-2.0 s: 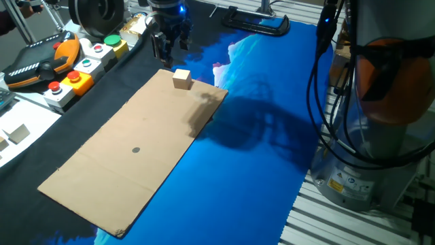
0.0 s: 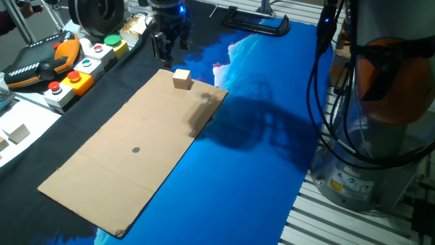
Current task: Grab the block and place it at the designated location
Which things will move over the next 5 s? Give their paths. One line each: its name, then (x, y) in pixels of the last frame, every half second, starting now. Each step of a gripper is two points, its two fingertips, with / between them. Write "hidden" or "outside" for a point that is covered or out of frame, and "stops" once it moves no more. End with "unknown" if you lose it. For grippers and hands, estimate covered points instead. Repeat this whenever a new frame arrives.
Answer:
gripper: (168, 66)/(185, 49) (168, 66)/(185, 49) (174, 65)/(182, 56) (182, 64)/(183, 63) (184, 65)/(184, 65) (184, 65)/(184, 65) (185, 62)/(185, 62) (185, 64)/(185, 64) (185, 64)/(185, 64) (183, 61)/(183, 61) (181, 61)/(181, 60)

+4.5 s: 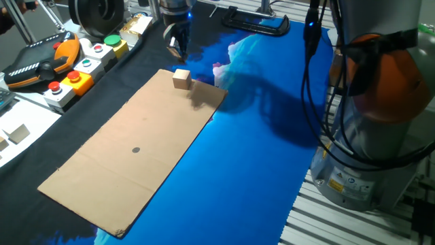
gripper: (183, 60)/(183, 60) (181, 61)/(181, 61) (179, 67)/(184, 60) (177, 72)/(186, 59) (177, 78)/(187, 63) (177, 81)/(187, 66) (177, 83)/(187, 68) (178, 85)/(187, 70) (179, 85)/(186, 72) (180, 81)/(185, 72) (175, 79)/(181, 70)

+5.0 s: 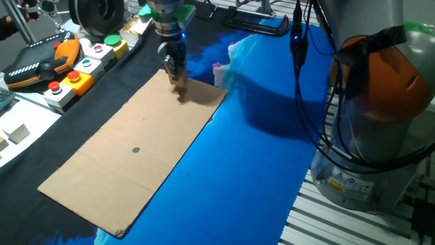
wooden block: (179, 76) (176, 80) (173, 84) (172, 84) (172, 84) (173, 83) (170, 84) (160, 93) (149, 104) (140, 117) (135, 128)
gripper: (176, 79)/(182, 70) (172, 82)/(180, 73) (169, 86)/(178, 76) (166, 86)/(177, 77) (165, 86)/(178, 77) (165, 85)/(178, 78) (163, 84)/(178, 78) (151, 92)/(167, 86) (139, 102)/(156, 96) (132, 118)/(148, 112) (127, 129)/(143, 121)

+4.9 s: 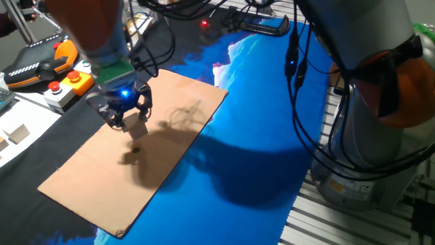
wooden block: (135, 127) (134, 132) (133, 140) (133, 141) (133, 143) (134, 144) stops
gripper: (127, 128)/(143, 120) (125, 136)/(140, 127) (124, 143)/(138, 132) (124, 145)/(139, 134) (125, 145)/(139, 135) (125, 147)/(140, 137) (123, 148)/(142, 136) (120, 144)/(141, 130) (119, 128)/(139, 114) (135, 110)/(144, 103) (151, 90)/(151, 90)

